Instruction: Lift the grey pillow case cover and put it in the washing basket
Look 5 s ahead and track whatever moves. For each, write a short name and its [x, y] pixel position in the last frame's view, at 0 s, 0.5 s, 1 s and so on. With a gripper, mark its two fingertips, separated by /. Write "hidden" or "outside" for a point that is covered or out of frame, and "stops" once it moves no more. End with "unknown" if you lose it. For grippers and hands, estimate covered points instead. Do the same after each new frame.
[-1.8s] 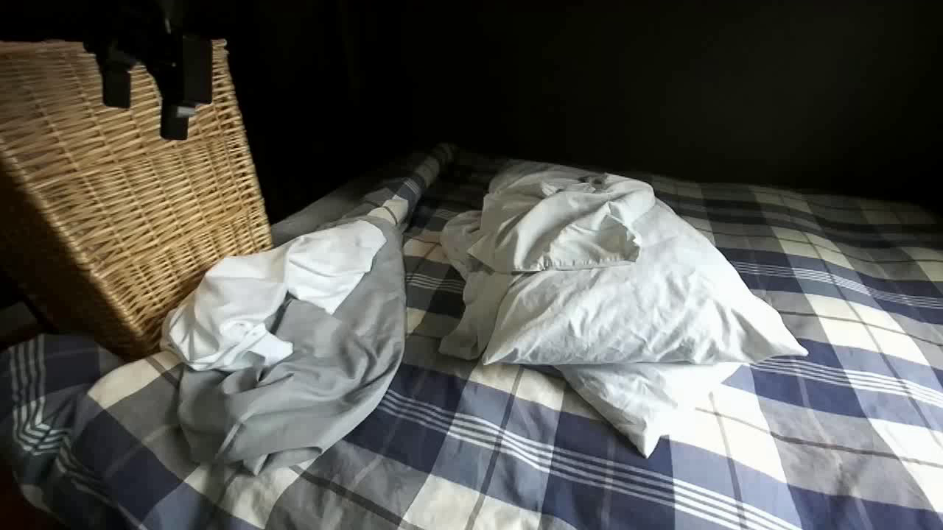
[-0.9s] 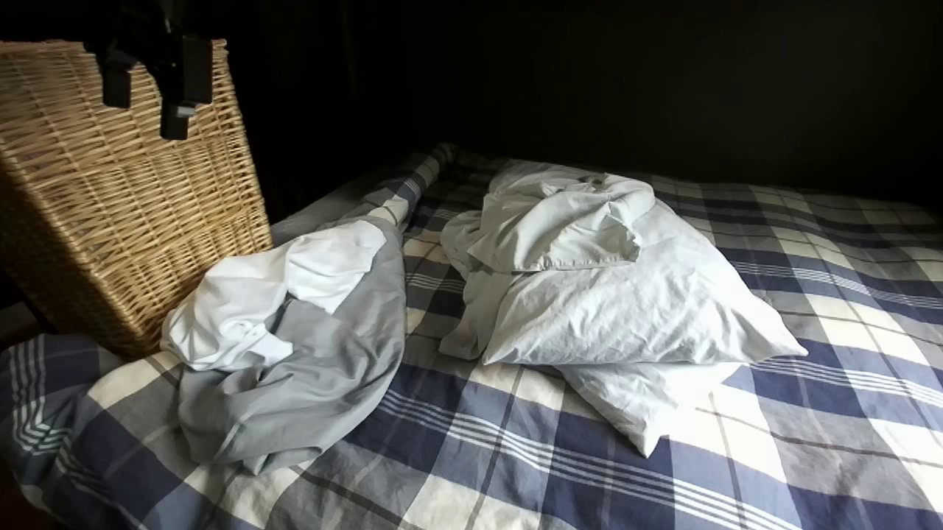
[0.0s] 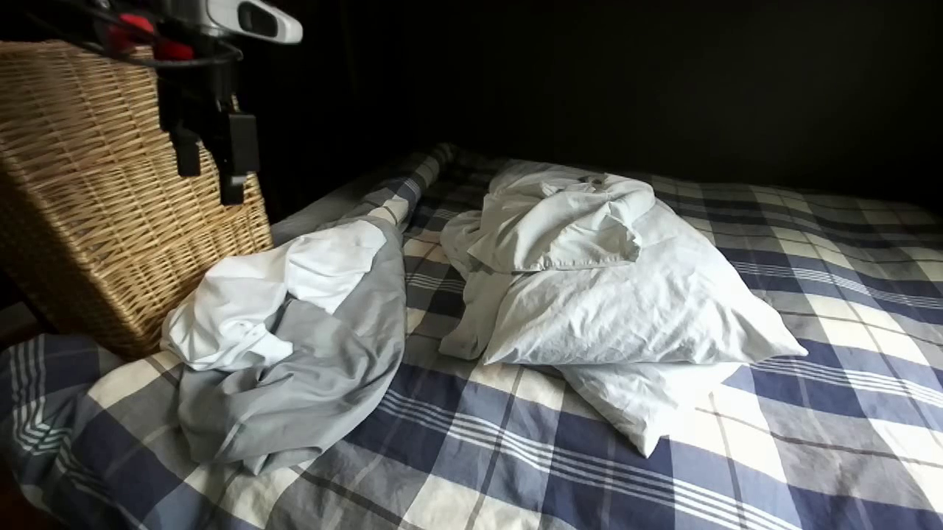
grey pillow case: [306, 356] [306, 356] [306, 356] [306, 356] [306, 357] [306, 357] [308, 355] [311, 329] [314, 284] [317, 250] [305, 245]
black robot gripper: [189, 174]/[231, 202] [245, 280]/[270, 318] [252, 319]/[274, 360] [256, 353]/[275, 398] [267, 377]/[282, 410] [279, 401]/[289, 420] [291, 407]/[298, 416] [314, 346]/[322, 353] [324, 238]/[332, 244] [301, 152]/[308, 158] [273, 139]/[280, 145]

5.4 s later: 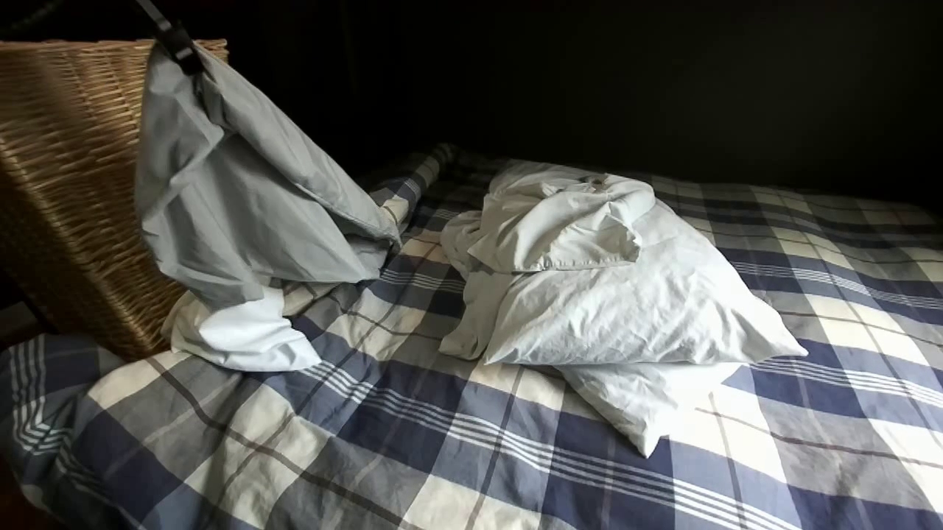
grey pillow case: [246, 193] [191, 150] [180, 128] [173, 115] [155, 110] [128, 95] [97, 77] [81, 113] [81, 159] stops
white pillow case: [249, 297] [247, 280] [243, 260] [236, 253] [230, 253] [221, 246] [211, 239] [205, 249] [203, 277] [201, 282] [200, 285]

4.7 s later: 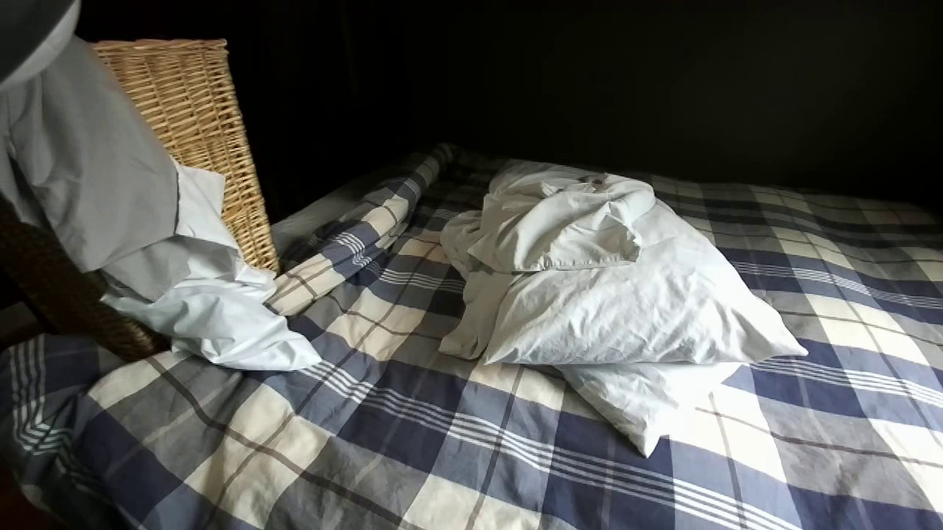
black robot gripper: outside outside outside outside outside outside outside outside outside [3, 59]/[71, 77] [1, 94]/[66, 116]

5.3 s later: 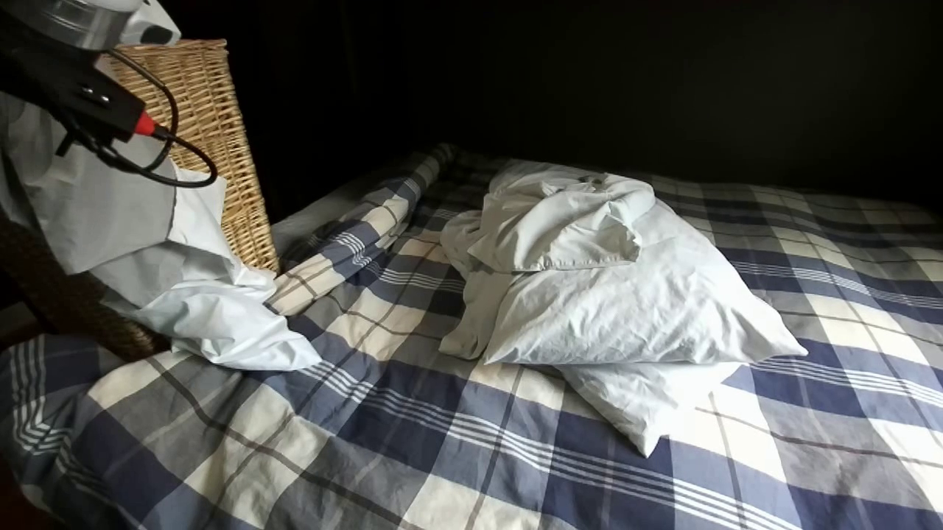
grey pillow case: [78, 153] [78, 156] [77, 158] [77, 157] [80, 153] [85, 127] [91, 101] [84, 94] [75, 89] stops
white pillow case: [199, 286] [199, 286] [199, 286] [199, 286] [199, 286] [206, 293] [213, 299] stops
black robot gripper: [0, 130]/[60, 155] [7, 187]/[76, 204] [21, 206]/[56, 211] [38, 208]/[48, 210] [71, 172]/[81, 174] outside outside outside outside outside outside

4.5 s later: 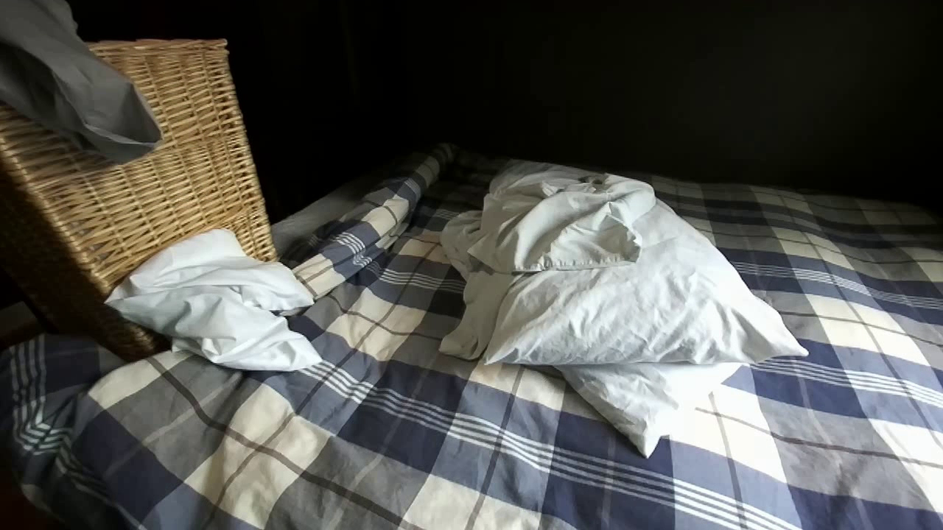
black robot gripper: outside outside outside outside outside outside outside outside [21, 94]/[108, 83] [62, 115]/[127, 100] [70, 92]/[96, 86]

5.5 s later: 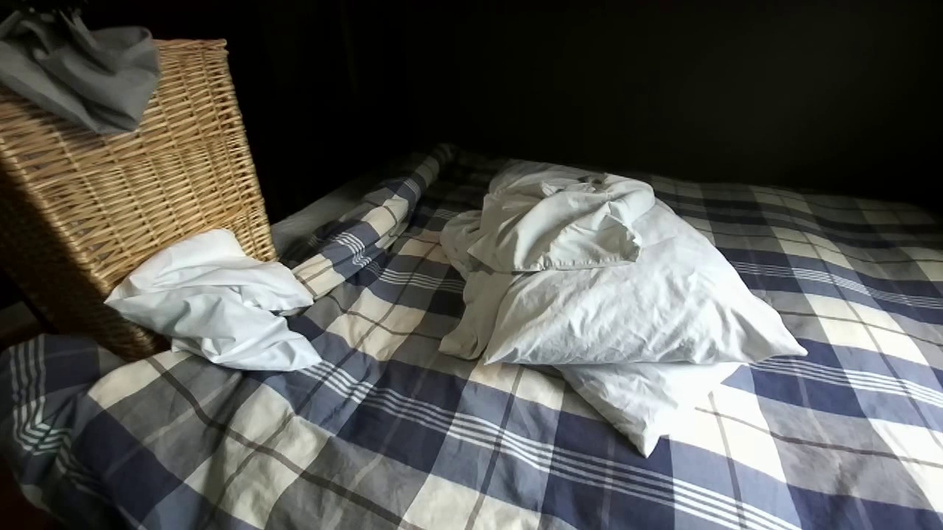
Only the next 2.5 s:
grey pillow case: [74, 69] [26, 21] hidden hidden hidden hidden

